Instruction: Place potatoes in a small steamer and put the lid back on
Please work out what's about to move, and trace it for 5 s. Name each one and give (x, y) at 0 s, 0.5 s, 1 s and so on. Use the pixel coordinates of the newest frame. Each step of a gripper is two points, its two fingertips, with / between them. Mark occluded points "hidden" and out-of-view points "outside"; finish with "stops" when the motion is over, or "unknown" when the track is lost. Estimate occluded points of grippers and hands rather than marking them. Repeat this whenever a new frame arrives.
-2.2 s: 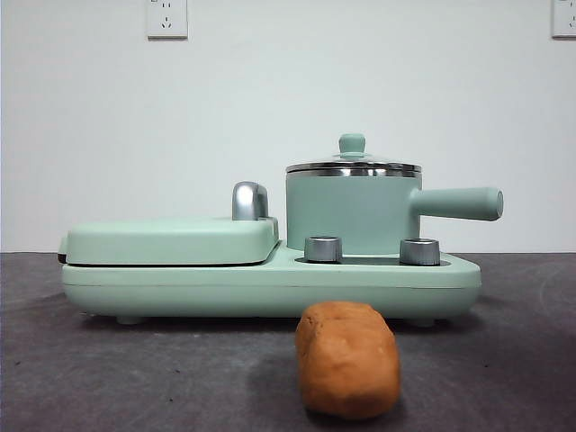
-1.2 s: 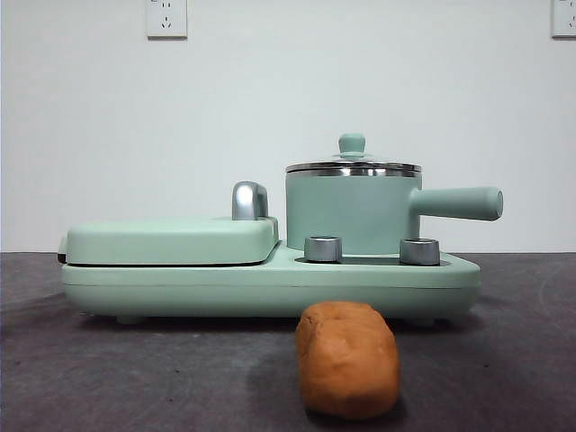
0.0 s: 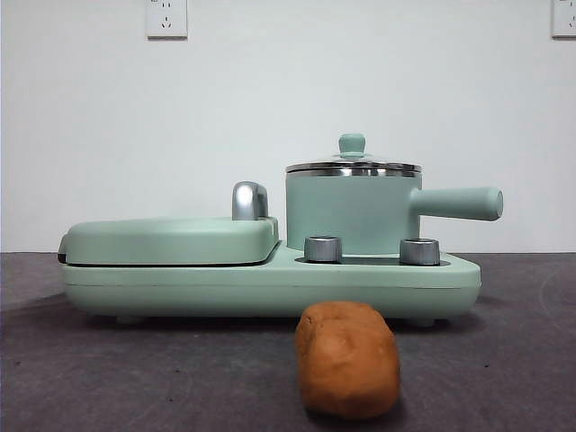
glass lid with green knob: (353, 159) (353, 159) (353, 159) (353, 159) (353, 159) (353, 159) (353, 159) (353, 159) (353, 159) (353, 158) (348, 148)
left gripper: outside outside outside (196, 93)/(262, 19) (281, 110)/(348, 73) (322, 127)/(386, 109) (331, 146)/(389, 133) (335, 152)/(379, 144) (339, 154)/(369, 152) (341, 152)/(370, 151) (335, 138)/(364, 137)

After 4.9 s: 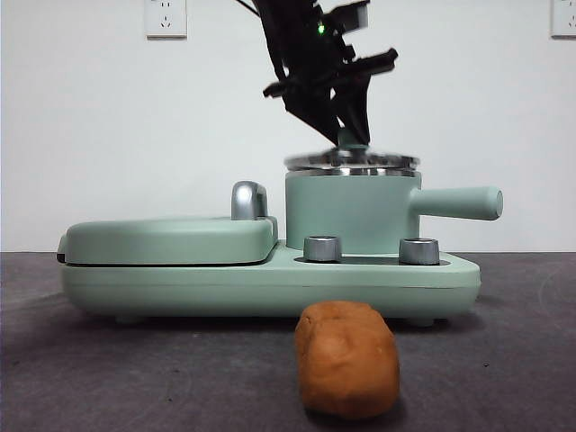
glass lid with green knob: (352, 155) (331, 123) (263, 84) (210, 83) (180, 86) (178, 86) (176, 86) (176, 86) (176, 86) (176, 86) (196, 84)
orange-brown potato: (347, 360) (347, 360) (347, 360) (347, 360) (347, 360) (338, 313) (312, 118) (342, 141) (356, 192) hidden hidden
left gripper: (339, 146)/(368, 144) (317, 109)/(347, 108) (251, 67)/(280, 67) (199, 67)/(228, 68) (171, 71)/(199, 73) (168, 71)/(197, 73) (165, 71)/(194, 73) (165, 71)/(194, 73) (165, 71)/(194, 73) (165, 71)/(195, 73) (185, 68)/(215, 69)
right gripper: outside outside outside (382, 114)/(494, 167) (294, 282)/(416, 300) (297, 310)/(367, 298) (284, 113)/(341, 116) (323, 137)/(364, 137) (344, 184)/(374, 184) (333, 163)/(392, 169) (436, 28)/(514, 44)

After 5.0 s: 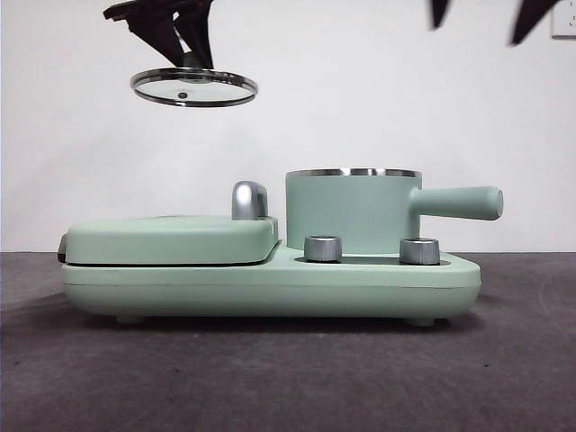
glass lid with green knob: (193, 85) (265, 71) (331, 97) (354, 138) (348, 152) (353, 155) stops
left gripper: (182, 68)/(212, 69) (251, 52)/(282, 50) (315, 81)/(346, 79) (339, 124)/(370, 122) (335, 142)/(365, 140) (339, 147)/(369, 145) (340, 152)/(369, 151) (340, 153)/(370, 152) (301, 124)/(360, 112) outside outside

